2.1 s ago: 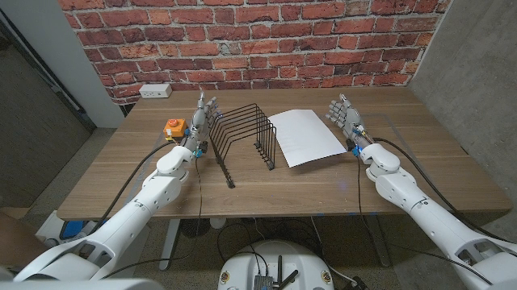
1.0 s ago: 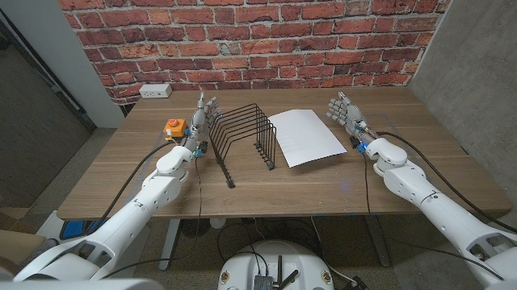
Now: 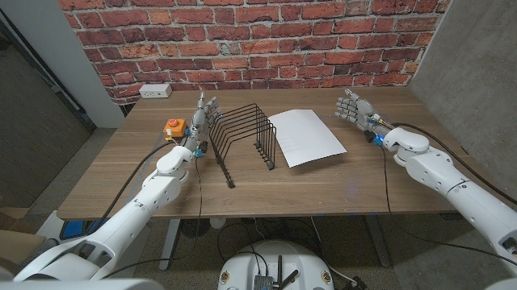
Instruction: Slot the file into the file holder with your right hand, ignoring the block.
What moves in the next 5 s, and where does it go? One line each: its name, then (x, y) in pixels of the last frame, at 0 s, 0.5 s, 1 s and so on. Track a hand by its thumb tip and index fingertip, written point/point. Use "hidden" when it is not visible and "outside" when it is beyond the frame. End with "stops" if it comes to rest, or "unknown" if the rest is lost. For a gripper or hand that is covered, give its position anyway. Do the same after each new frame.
right robot hand: (346, 90)/(338, 99) (346, 92)/(340, 103) (346, 94)/(342, 107) (345, 97)/(341, 112) (342, 99)/(338, 114) (339, 100)/(335, 116) (336, 102)/(332, 119) (333, 104)/(329, 121) (329, 107)/(328, 123) (326, 110)/(327, 125) (323, 113)/(326, 127)

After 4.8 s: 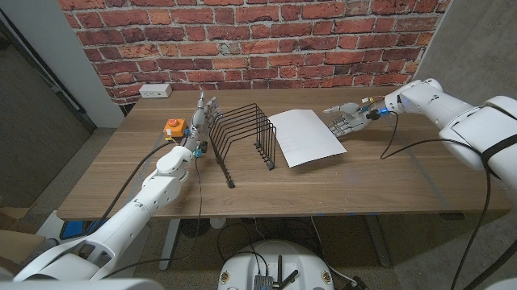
right robot hand: (324, 112)/(326, 126) (321, 114)/(325, 127) (319, 116)/(323, 127) (318, 119)/(321, 127) stops

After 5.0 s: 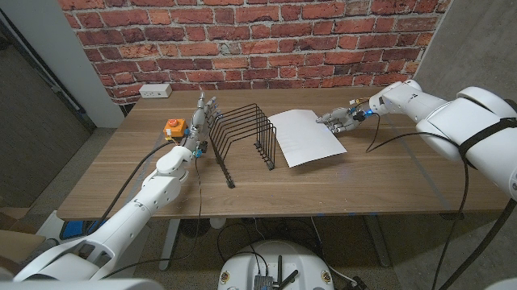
right robot hand: (316, 121)/(319, 125) (316, 120)/(319, 124) (316, 120)/(319, 124) (316, 119)/(319, 123) (316, 118)/(319, 122) (317, 117)/(320, 120) (318, 115)/(321, 118) (319, 114)/(322, 117) (319, 112)/(321, 115) stops

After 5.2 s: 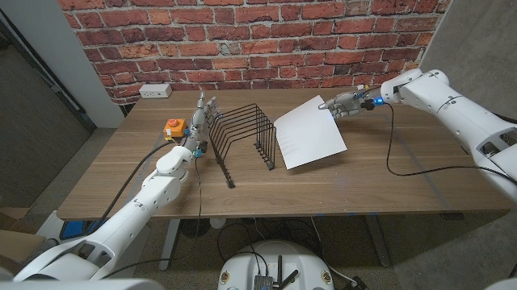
white paper sheet: (308, 134) (308, 132) (309, 130) (309, 127) (309, 123) (309, 120) (309, 116) (309, 111) (309, 107) (307, 101) (305, 97)
right robot hand: (318, 107)/(321, 110) (318, 105)/(321, 108) (318, 102)/(321, 105) (318, 99)/(321, 102) (317, 96)/(320, 98) (316, 93)/(319, 94) (315, 88)/(318, 90) (313, 84)/(317, 85) (312, 81)/(315, 82) (311, 76)/(313, 76) (309, 72)/(311, 72)

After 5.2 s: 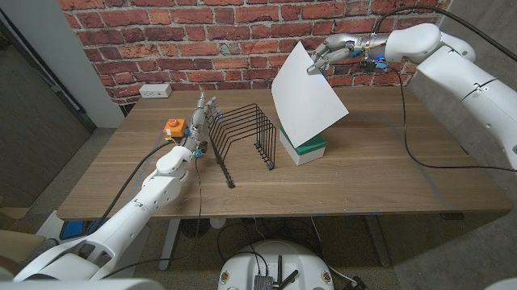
white paper sheet: (305, 96) (305, 91) (305, 88) (305, 83) (303, 80) (300, 77) (298, 72) (295, 69) (292, 69) (289, 71) (287, 73)
right robot hand: (308, 71)/(310, 70) (308, 67)/(310, 67) (309, 65)/(310, 63) (309, 64)/(310, 62) (308, 63)/(310, 61) (307, 62)/(309, 59) (307, 60)/(309, 56) (306, 57)/(308, 54) (304, 57)/(306, 53) (301, 59)/(304, 54) (300, 60)/(301, 55)

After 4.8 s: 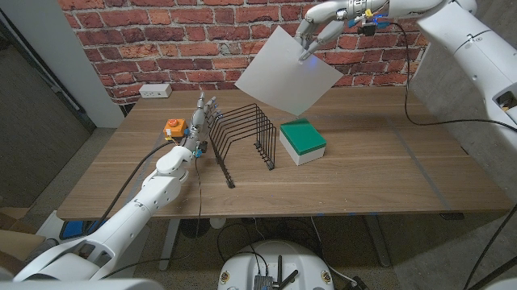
white paper sheet: (288, 72) (286, 74) (285, 76) (284, 77) (281, 76) (279, 76) (277, 77) (274, 77) (269, 80) (263, 85) (257, 91)
right robot hand: (301, 60)/(302, 55) (299, 61)/(300, 56) (297, 62)/(298, 56) (295, 62)/(297, 56) (294, 62)/(295, 56) (292, 62)/(293, 56) (289, 62)/(290, 56) (286, 63)/(287, 57) (282, 65)/(283, 60) (276, 70)/(277, 64) (270, 75)/(270, 70)

